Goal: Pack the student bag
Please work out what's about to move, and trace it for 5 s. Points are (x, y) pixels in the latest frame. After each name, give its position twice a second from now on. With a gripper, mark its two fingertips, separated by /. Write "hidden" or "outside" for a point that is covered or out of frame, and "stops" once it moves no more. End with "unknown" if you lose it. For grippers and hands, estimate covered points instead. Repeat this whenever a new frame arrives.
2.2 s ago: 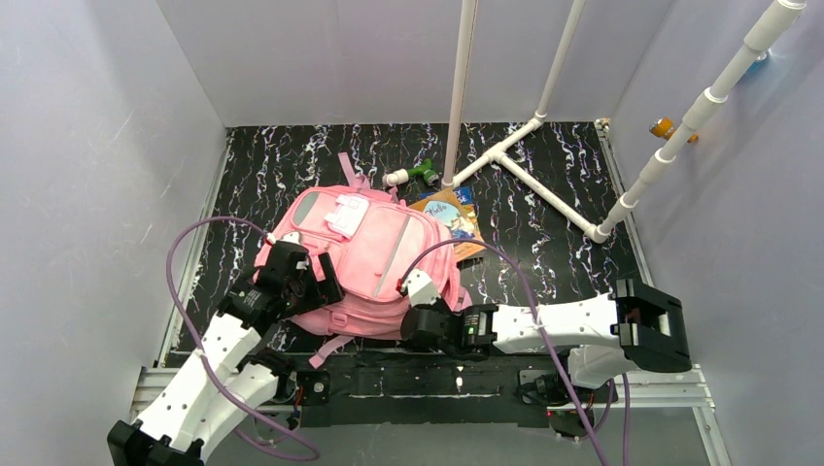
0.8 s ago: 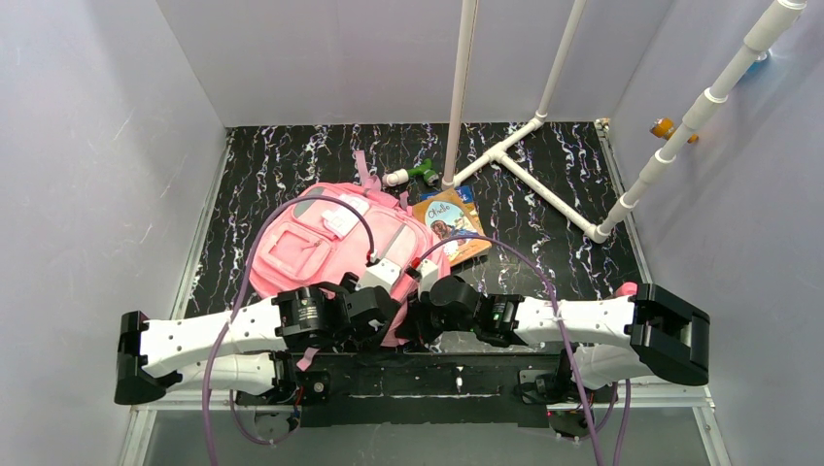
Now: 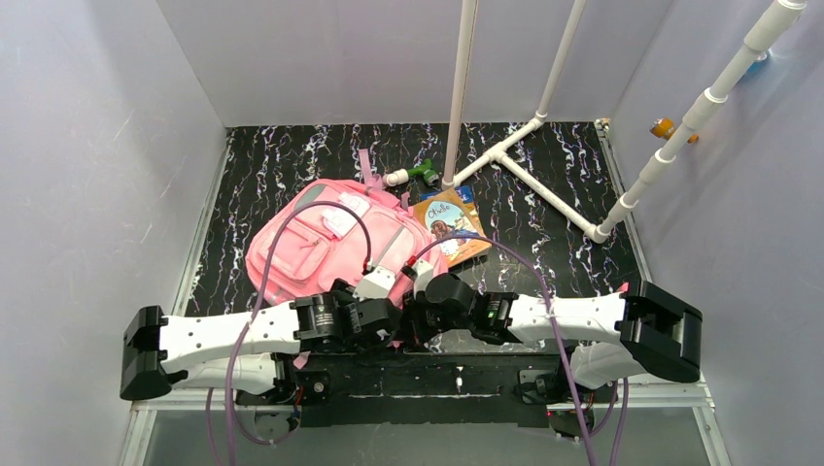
pink backpack: (342, 255) (341, 251) (338, 247) (336, 246) (334, 247) (333, 246) (331, 246) (326, 249) (317, 260) (308, 264) (307, 264)
robot's left gripper: (345, 315)/(380, 335) (359, 320)/(364, 323) (347, 313)/(347, 313) (346, 308)/(346, 308) (342, 297)/(371, 311) (370, 288)/(396, 308) (374, 292)/(393, 308) (379, 298)/(379, 298) (355, 315)/(355, 315) (322, 321)/(322, 321) (322, 321)/(322, 321)
robot's right gripper: (391, 336)/(392, 335) (384, 335)/(384, 335) (401, 309)/(402, 308) (424, 280)/(424, 280) (406, 300)/(406, 299) (403, 299)/(403, 299) (400, 299)/(400, 299) (398, 297)/(399, 297) (406, 283)/(407, 283) (399, 290)/(402, 289) (367, 316)/(383, 293)

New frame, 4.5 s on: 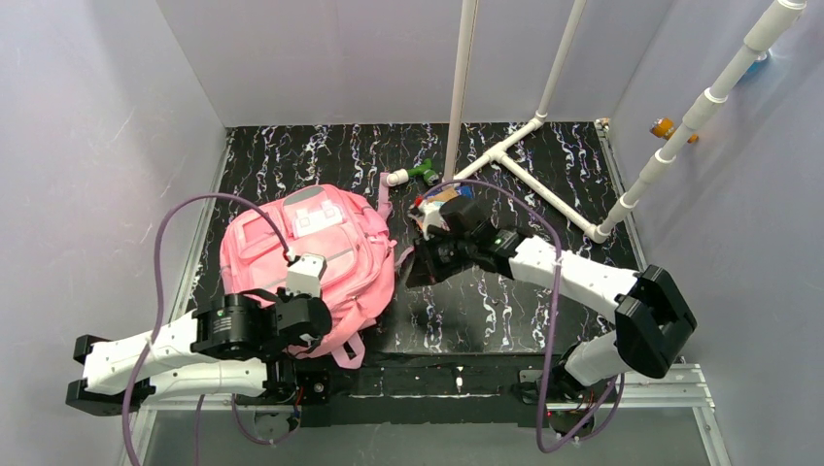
pink backpack: (308, 264) (307, 264) (304, 264) (304, 264) (303, 264) (302, 264) (301, 264) (294, 265) stops
robot's right gripper: (406, 285)/(407, 284) (368, 317)/(384, 295) (365, 287)/(373, 275) (372, 299)/(380, 287) (364, 295)/(372, 284) (358, 298)/(363, 289) (354, 299)/(357, 293) (344, 298)/(349, 289) (349, 296)/(350, 294) (337, 301)/(341, 294) (353, 298)/(359, 288)

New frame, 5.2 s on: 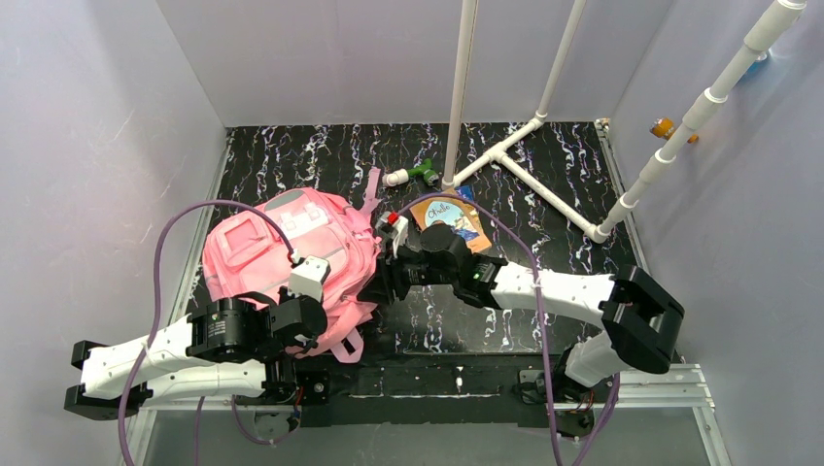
pink backpack: (292, 266) (291, 266) (290, 266) (291, 266) (296, 266) (300, 266) (306, 268) (317, 271) (323, 273) stops
robot's left gripper: (323, 321)/(323, 321) (323, 322)/(323, 322) (324, 322)/(324, 322) (321, 320)/(321, 320) (316, 318)/(316, 318) (317, 319)/(317, 319) (322, 318)/(322, 318) (374, 319)/(374, 319) (368, 325)/(368, 325) (388, 321)/(388, 321) (389, 323)/(389, 323)
robot's right gripper: (355, 298)/(362, 288) (351, 305)/(359, 294) (346, 301)/(350, 295) (353, 297)/(355, 295) (378, 276)/(379, 274) (391, 250)/(393, 248) (390, 244)/(398, 237) (419, 252)/(441, 239) (402, 240)/(416, 224) (404, 239)/(421, 227) (411, 239)/(431, 228)

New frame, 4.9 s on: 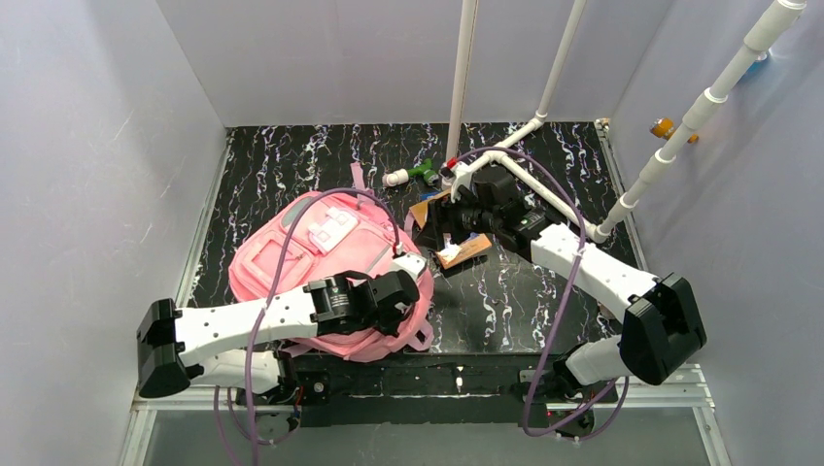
pink backpack: (332, 274) (320, 275) (306, 270) stops
robot's left gripper: (400, 319)/(400, 319) (359, 338)/(359, 338) (329, 335)/(329, 335) (327, 332)/(327, 332) (332, 332)/(332, 332) stops
robot's right gripper: (414, 240)/(435, 229) (397, 239)/(414, 233) (377, 239)/(389, 238) (372, 237)/(376, 217) (371, 244)/(366, 222) (365, 251)/(359, 234) (362, 247)/(358, 235) (362, 243)/(360, 231) (361, 245)/(358, 227) (360, 245)/(356, 226) (362, 246)/(359, 238)

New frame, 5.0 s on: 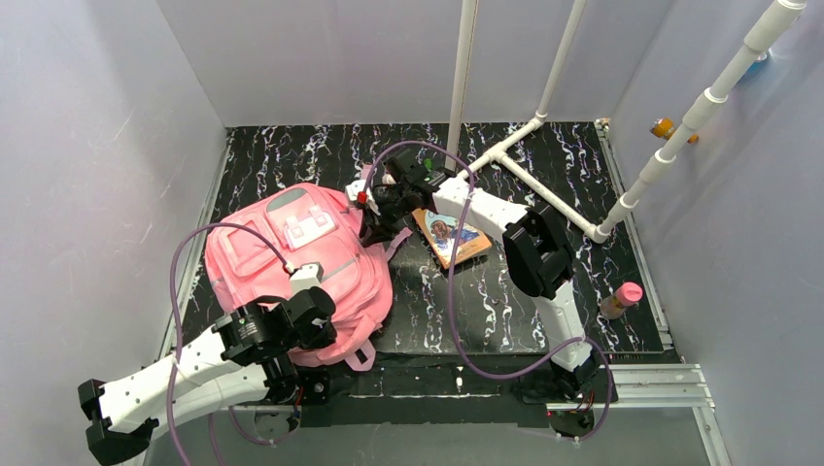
pink backpack: (300, 269) (300, 269) (300, 269) (302, 271) (301, 272) (302, 272) (307, 267) (321, 253) stops
robot's left gripper: (337, 332)/(337, 332) (337, 332)/(337, 332) (337, 332)/(337, 332) (336, 337)/(336, 337) (336, 336)/(336, 336) (337, 336)/(337, 336) (348, 327)/(348, 327) (359, 300)/(359, 300) (364, 302)/(376, 302) (347, 246)/(382, 255) (344, 243)/(369, 253)
robot's right gripper: (362, 246)/(359, 237) (363, 241)/(363, 241) (368, 254)/(368, 254) (373, 277)/(373, 277) (370, 279)/(371, 276) (371, 280)/(371, 277) (383, 269)/(383, 269) (398, 265)/(398, 264) (392, 278)/(392, 277) (385, 269)/(385, 269) (385, 259)/(385, 259)

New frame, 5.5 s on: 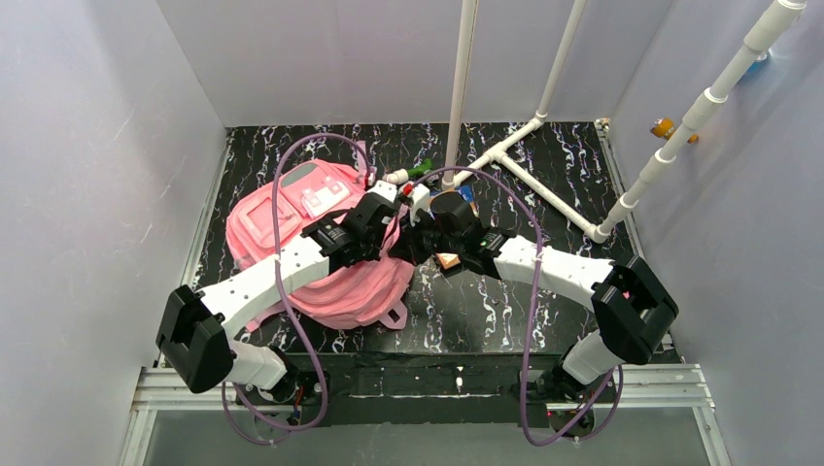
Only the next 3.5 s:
pink backpack: (322, 245) (324, 242) (333, 238) (342, 233) (342, 237) (340, 242) (345, 241) (351, 240)
orange picture book: (451, 228) (451, 228) (452, 227) (454, 226) (455, 225) (456, 225) (462, 222) (468, 220)
robot's left gripper: (368, 242)/(368, 242) (375, 227)/(376, 227) (382, 204)/(382, 204) (374, 187)/(374, 186) (370, 184)/(370, 184) (341, 204)/(367, 201) (363, 236)/(399, 246) (312, 240)/(334, 238)
robot's right gripper: (389, 252)/(389, 252) (387, 261)/(387, 261) (365, 289)/(365, 289) (347, 280)/(347, 280) (332, 274)/(333, 274) (364, 303)/(364, 302) (388, 283)/(388, 282) (406, 268)/(407, 268)

